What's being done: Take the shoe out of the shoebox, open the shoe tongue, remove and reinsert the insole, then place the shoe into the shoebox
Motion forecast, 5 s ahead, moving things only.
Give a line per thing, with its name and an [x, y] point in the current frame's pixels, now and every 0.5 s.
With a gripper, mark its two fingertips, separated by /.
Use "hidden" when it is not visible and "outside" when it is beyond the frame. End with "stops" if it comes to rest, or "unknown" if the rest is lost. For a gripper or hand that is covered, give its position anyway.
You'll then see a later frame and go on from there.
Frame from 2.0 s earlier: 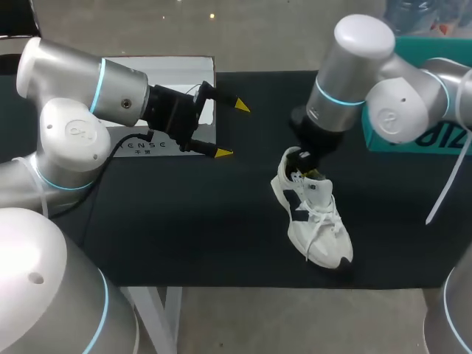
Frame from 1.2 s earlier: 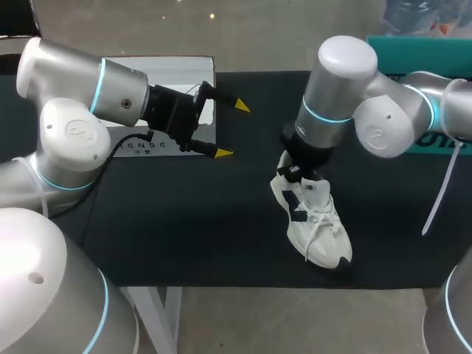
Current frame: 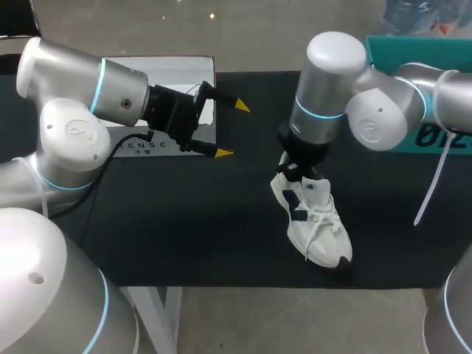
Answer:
robot's right gripper: [295, 187]/[295, 187] [299, 183]/[299, 183] [309, 178]/[309, 178] [311, 185]/[316, 183] [294, 193]/[321, 180] [291, 182]/[321, 167] [299, 177]/[333, 161] [317, 202]/[341, 193] [325, 196]/[325, 196] [322, 193]/[322, 193] [321, 203]/[321, 203]

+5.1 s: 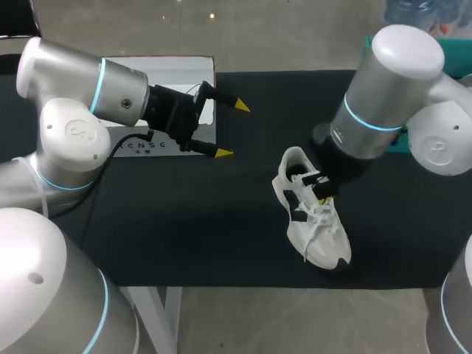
robot's right gripper: [319, 203]/[319, 202] [312, 195]/[312, 195] [305, 191]/[306, 191] [303, 189]/[303, 189] [301, 171]/[308, 162] [299, 171]/[319, 156] [300, 172]/[318, 154] [295, 173]/[299, 143] [299, 180]/[285, 149] [307, 168]/[288, 139] [309, 155]/[288, 130]

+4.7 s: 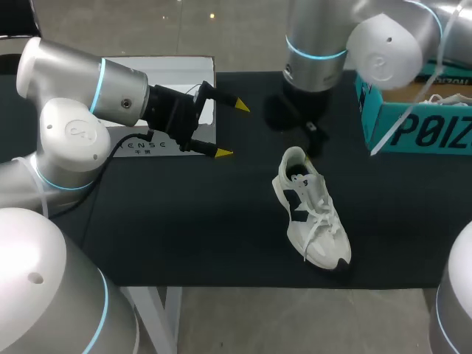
white sneaker: [311, 212] [311, 212] [311, 212] [311, 212] [313, 211] [318, 209] [326, 198] [369, 169] [412, 140] [431, 130] [423, 119]
robot's right gripper: [309, 159]/[288, 132] [308, 156]/[287, 132] [305, 166]/[286, 143] [306, 169]/[287, 146] [303, 168]/[287, 146] [297, 160]/[294, 154] [293, 152]/[292, 150] [321, 113]/[319, 111] [379, 80]/[378, 77] [398, 76]/[396, 73] [407, 56]/[407, 53]

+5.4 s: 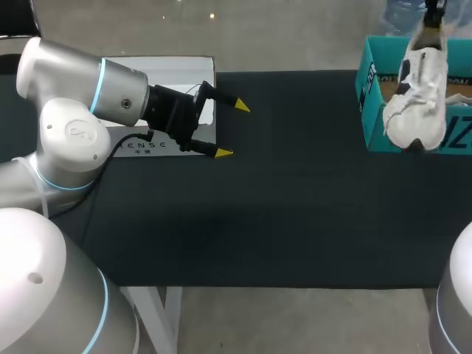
white sneaker: [418, 92] [412, 75] [411, 58] [427, 43] [435, 29] [446, 22] [450, 39] [448, 63] [444, 75] [442, 76] [439, 83]
robot's right gripper: [433, 32]/[434, 29] [443, 24]/[446, 22] [456, 18]/[459, 17] outside outside outside outside outside outside outside outside

